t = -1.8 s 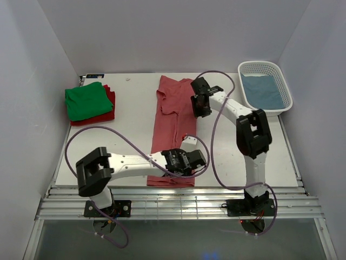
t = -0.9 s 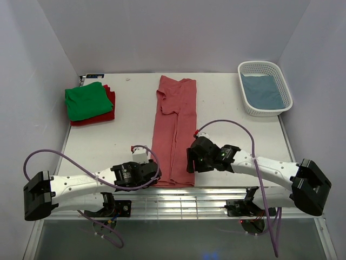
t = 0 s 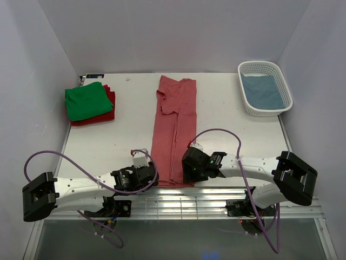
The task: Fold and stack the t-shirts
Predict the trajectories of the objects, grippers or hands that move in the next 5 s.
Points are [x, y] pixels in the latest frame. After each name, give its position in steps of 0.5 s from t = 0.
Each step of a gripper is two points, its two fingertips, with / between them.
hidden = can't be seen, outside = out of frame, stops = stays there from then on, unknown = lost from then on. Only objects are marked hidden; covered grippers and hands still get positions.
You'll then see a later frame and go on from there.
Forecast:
salmon pink t-shirt: [175, 133] [176, 129] [178, 126] [178, 121] [178, 117] [178, 114] [178, 114] [178, 114] [179, 115] [180, 119] [179, 123]
robot's left gripper: [148, 179]/[158, 177] [154, 178]/[155, 178] [165, 172]/[165, 172] [160, 145]/[160, 145] [162, 124]/[162, 124] [163, 118]/[167, 117] [156, 103]/[164, 102] [169, 128]/[169, 128] [176, 133]/[176, 133] [183, 145]/[183, 145] [181, 149]/[181, 149]
robot's right gripper: [184, 181]/[195, 179] [189, 181]/[190, 181] [187, 177]/[188, 176] [193, 143]/[194, 143] [195, 124]/[195, 124] [195, 118]/[197, 118] [195, 101]/[201, 100] [189, 125]/[190, 125] [185, 117]/[186, 117] [189, 106]/[189, 106] [199, 115]/[204, 115]

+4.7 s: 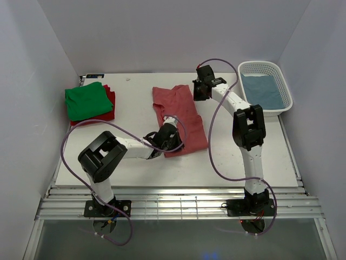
salmon pink t-shirt: [180, 121] [178, 125] [175, 128] [175, 128] [175, 128] [175, 128] [175, 128] [175, 128] [175, 128] [176, 130] [179, 136]
robot's left gripper: [183, 146]/[184, 146] [179, 151]/[179, 151] [165, 152]/[173, 152] [150, 159]/[161, 158] [147, 162]/[158, 161] [148, 158]/[158, 156] [149, 154]/[159, 152] [149, 157]/[159, 155] [153, 156]/[160, 155] [156, 159]/[157, 158] [157, 172]/[158, 172]
robot's right gripper: [195, 99]/[195, 99] [198, 128]/[205, 127] [193, 149]/[201, 149] [189, 153]/[197, 153] [190, 155]/[198, 155] [190, 156]/[199, 156] [190, 157]/[199, 156] [190, 157]/[199, 156] [189, 158]/[198, 158] [191, 160]/[191, 160] [193, 178]/[193, 178]

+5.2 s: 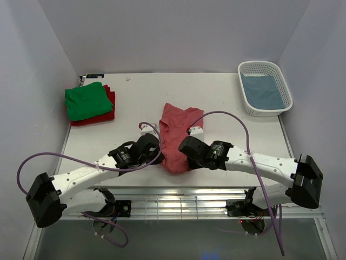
salmon pink t-shirt: [180, 138] [182, 130] [182, 123] [183, 111] [187, 98] [188, 95] [188, 96] [188, 107] [186, 129] [179, 147] [179, 147]
robot's left gripper: [162, 157]/[163, 157] [160, 135]/[161, 135] [166, 123]/[167, 123] [168, 107]/[169, 107] [170, 91]/[175, 90] [160, 64]/[173, 58] [161, 90]/[174, 86] [156, 95]/[170, 91] [150, 119]/[164, 116] [144, 144]/[158, 141] [146, 158]/[158, 154]
robot's right gripper: [190, 163]/[191, 162] [197, 136]/[197, 136] [197, 126]/[198, 126] [197, 109]/[198, 109] [200, 95]/[200, 95] [202, 71]/[216, 73] [188, 79]/[188, 79] [187, 103]/[187, 103] [184, 132]/[185, 132] [176, 150]/[176, 150] [176, 140]/[185, 138]

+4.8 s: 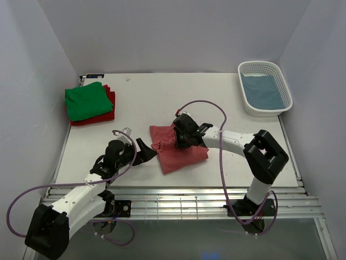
salmon pink t-shirt: [178, 147] [180, 146] [180, 146] [180, 146] [180, 144] [179, 143] [179, 141] [175, 137] [171, 132] stops
robot's left gripper: [145, 156]/[157, 152] [149, 146]/[163, 141] [150, 138]/[165, 134] [154, 147]/[170, 143] [154, 149]/[169, 146] [161, 144]/[163, 143] [156, 136]/[158, 135] [151, 129]/[153, 128] [147, 122]/[148, 121] [137, 108]/[150, 102] [135, 133]/[148, 127]
robot's right gripper: [177, 145]/[179, 145] [190, 128]/[201, 128] [192, 127]/[203, 126] [190, 124]/[200, 123] [188, 132]/[197, 131] [191, 133]/[191, 133] [189, 121]/[189, 121] [185, 112]/[185, 112] [180, 109]/[180, 109] [175, 102]/[181, 101] [181, 107]/[182, 107]

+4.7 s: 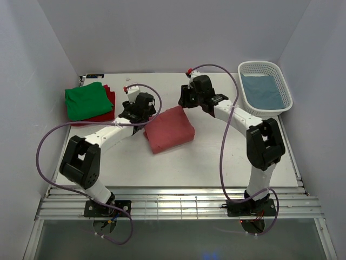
salmon pink t-shirt: [170, 130] [170, 130] [170, 130] [169, 130] [169, 131] [169, 130] [156, 118] [122, 96] [103, 91] [95, 97] [88, 102]
robot's left gripper: [135, 113]/[149, 107] [136, 134]/[150, 129] [141, 140]/[154, 135] [146, 140]/[157, 134] [156, 136]/[165, 130] [168, 134]/[168, 133] [149, 109]/[151, 109] [120, 89]/[122, 89] [95, 87]/[97, 86] [77, 99]/[78, 98] [65, 95]/[78, 86]
robot's right gripper: [179, 102]/[185, 101] [179, 118]/[180, 118] [179, 129]/[179, 129] [178, 131]/[178, 131] [176, 133]/[176, 133] [174, 135]/[176, 134] [176, 131]/[181, 129] [183, 142]/[189, 141] [185, 146]/[190, 144] [187, 146]/[192, 145] [192, 149]/[198, 147]

